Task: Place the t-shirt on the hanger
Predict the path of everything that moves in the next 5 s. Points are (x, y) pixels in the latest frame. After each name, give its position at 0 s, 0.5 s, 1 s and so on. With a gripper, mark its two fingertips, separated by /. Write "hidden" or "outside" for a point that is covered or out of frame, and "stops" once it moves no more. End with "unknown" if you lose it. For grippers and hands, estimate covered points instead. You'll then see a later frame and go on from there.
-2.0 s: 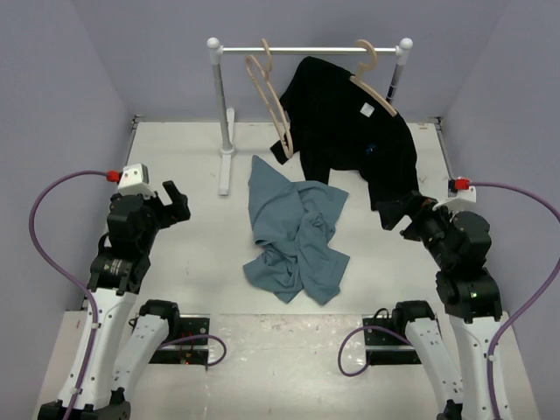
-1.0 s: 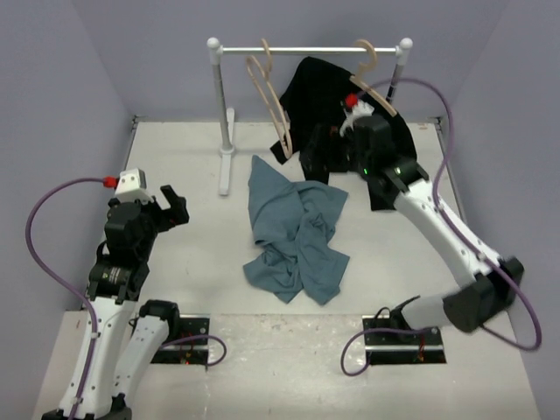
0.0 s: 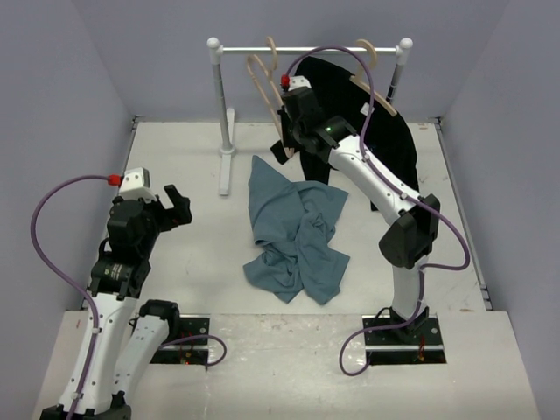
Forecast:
beige hanger: (272, 98) (297, 114) (343, 145) (352, 165) (353, 164) (353, 165) (351, 166) (348, 168) (342, 171) (324, 190) (320, 205)
blue-grey t-shirt: (295, 234) (295, 234) (295, 234) (295, 234) (295, 235) (300, 242) stops
robot's left gripper: (155, 206)/(188, 199) (193, 209)/(223, 207) (256, 232)/(281, 243) (267, 239)/(267, 239) (296, 250)/(296, 250) (267, 266)/(285, 277) (278, 265)/(290, 272) (275, 278)/(287, 286) (277, 263)/(277, 263) (269, 200)/(269, 200) (259, 172)/(259, 172)
robot's right gripper: (288, 135)/(289, 135) (310, 134)/(311, 134) (366, 201)/(367, 201) (371, 208)/(372, 208) (372, 208)/(373, 208) (373, 209)/(374, 209) (371, 209)/(372, 209) (369, 210)/(370, 210) (366, 212)/(367, 212) (359, 228)/(360, 227) (362, 245)/(363, 244)

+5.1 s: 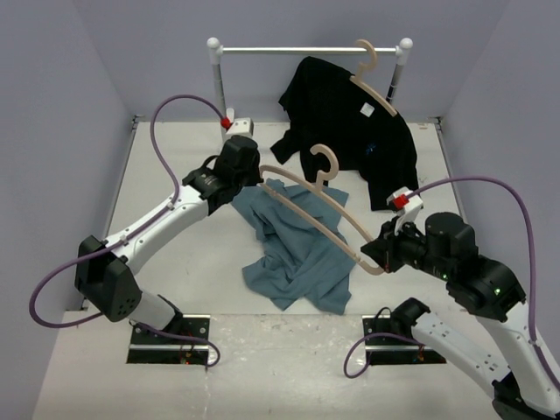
beige hanger: (320, 207) (352, 191) (373, 173) (364, 172) (355, 175) (344, 177) (340, 180) (336, 181) stops
robot's left gripper: (256, 171)/(256, 171) (243, 183)/(273, 183) (268, 204)/(269, 204) (282, 163)/(282, 164) (240, 249)/(250, 250) (243, 238)/(259, 239) (275, 244)/(288, 250) (267, 243)/(289, 252) (270, 244)/(280, 247) (293, 246)/(293, 246) (283, 289)/(292, 297)
robot's right gripper: (363, 247)/(363, 246) (387, 235)/(388, 235) (400, 227)/(401, 227) (390, 224)/(391, 224) (378, 227)/(379, 226) (372, 226)/(373, 226) (368, 228)/(369, 227) (367, 228)/(368, 227) stops

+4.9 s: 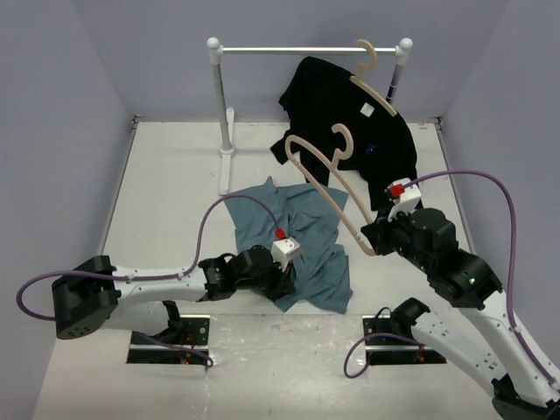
beige hanger: (333, 183) (332, 183) (331, 183) (327, 184) (324, 191) (321, 210) (314, 224) (311, 228) (293, 208) (275, 198) (269, 185)
blue-grey t-shirt: (293, 242) (292, 242) (291, 242) (291, 242) (293, 243) (295, 246) (295, 245) (295, 245) (293, 244) (293, 244) (279, 229)
robot's left gripper: (294, 288)/(295, 289) (255, 255)/(271, 258) (236, 265)/(252, 267) (232, 274)/(246, 276) (235, 270)/(237, 270) (240, 217)/(240, 217) (243, 204)/(243, 204) (249, 202)/(249, 202) (253, 187)/(253, 187) (261, 179)/(261, 179) (261, 175)/(261, 175)
robot's right gripper: (363, 227)/(364, 227) (362, 227)/(363, 227) (361, 227)/(362, 226) (358, 226)/(359, 226) (358, 228)/(358, 228) (372, 248)/(373, 248) (365, 258)/(366, 257) (358, 254)/(358, 253) (336, 236)/(337, 235) (306, 235)/(307, 234) (294, 217)/(295, 216)

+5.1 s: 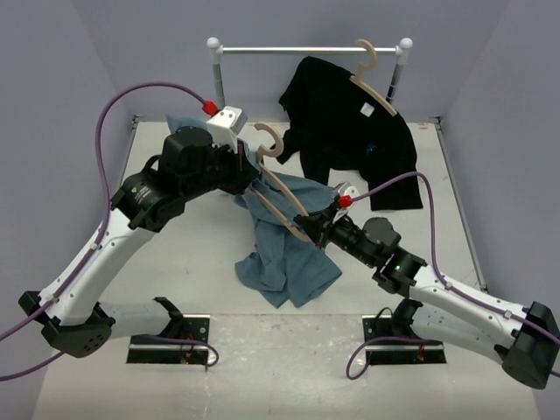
beige hanger: (268, 183) (266, 178) (282, 162) (291, 170) (288, 180) (282, 181) (275, 185) (280, 190) (282, 195) (285, 199) (297, 204)
blue-grey t-shirt: (277, 228) (279, 228) (275, 216) (277, 221) (275, 226) (274, 228) (273, 231) stops
robot's left gripper: (257, 173)/(257, 173) (249, 152)/(262, 158) (198, 99)/(240, 122) (254, 107)/(268, 146) (275, 147)/(275, 177) (266, 156)/(267, 173) (260, 169)/(263, 185) (267, 173)/(269, 187) (269, 175)/(270, 190) (268, 171)/(272, 198) (260, 175)/(263, 192)
robot's right gripper: (295, 217)/(296, 216) (295, 213)/(296, 213) (322, 192)/(323, 191) (337, 200)/(338, 199) (340, 206)/(340, 205) (338, 206)/(351, 186) (341, 204)/(355, 187) (310, 216)/(315, 192) (289, 189)/(293, 169) (289, 174)/(289, 173) (303, 174)/(303, 173)

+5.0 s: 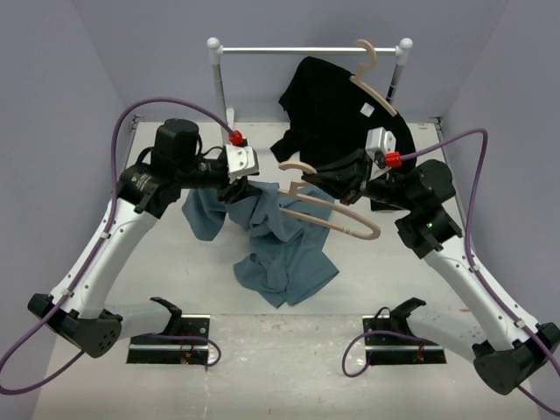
beige hanger: (297, 204) (304, 188) (290, 171) (284, 183) (278, 187) (275, 188) (270, 184) (271, 185) (272, 186) (275, 187) (277, 189)
blue-grey t-shirt: (272, 235) (276, 241) (270, 236) (268, 243) (266, 245) (262, 245) stops
robot's left gripper: (260, 175)/(263, 192) (270, 193)/(270, 194) (247, 180)/(248, 180) (248, 201)/(248, 201) (246, 199)/(247, 199) (241, 198)/(242, 198) (237, 195)/(238, 196) (238, 199)/(238, 199) (239, 199)/(239, 200) (241, 200)/(241, 200) (243, 203)/(244, 204)
robot's right gripper: (303, 174)/(304, 173) (305, 178)/(309, 166) (345, 196)/(362, 194) (274, 203)/(280, 203) (244, 228)/(255, 227) (267, 217)/(268, 217) (290, 203)/(290, 203) (284, 206)/(295, 206) (271, 212)/(282, 212) (271, 210)/(282, 210) (266, 206)/(278, 206)

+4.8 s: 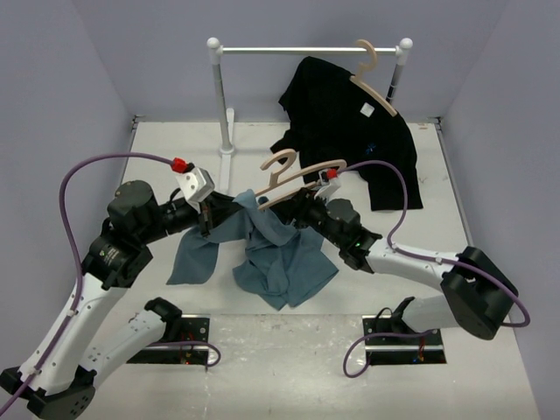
beige hanger: (277, 189) (276, 189) (275, 188) (275, 188) (279, 194) (291, 195) (302, 190) (311, 201) (317, 217) stops
blue-grey t-shirt: (261, 247) (261, 247) (260, 247) (261, 246) (269, 241) (281, 234) (291, 230) (299, 236) (309, 244) stops
robot's left gripper: (242, 203)/(243, 203) (244, 204)/(244, 205) (241, 205)/(241, 205) (240, 203)/(240, 204) (242, 209)/(243, 209) (251, 212)/(251, 213) (271, 195)/(271, 195) (275, 199)/(275, 199) (283, 215)/(283, 216) stops
robot's right gripper: (271, 205)/(282, 205) (264, 206)/(276, 206) (272, 206)/(278, 207) (285, 204)/(286, 204) (341, 175)/(341, 175) (360, 158)/(360, 158) (330, 162)/(330, 162) (318, 173)/(335, 165) (323, 192)/(328, 171) (341, 180)/(359, 157) (329, 201)/(333, 175)

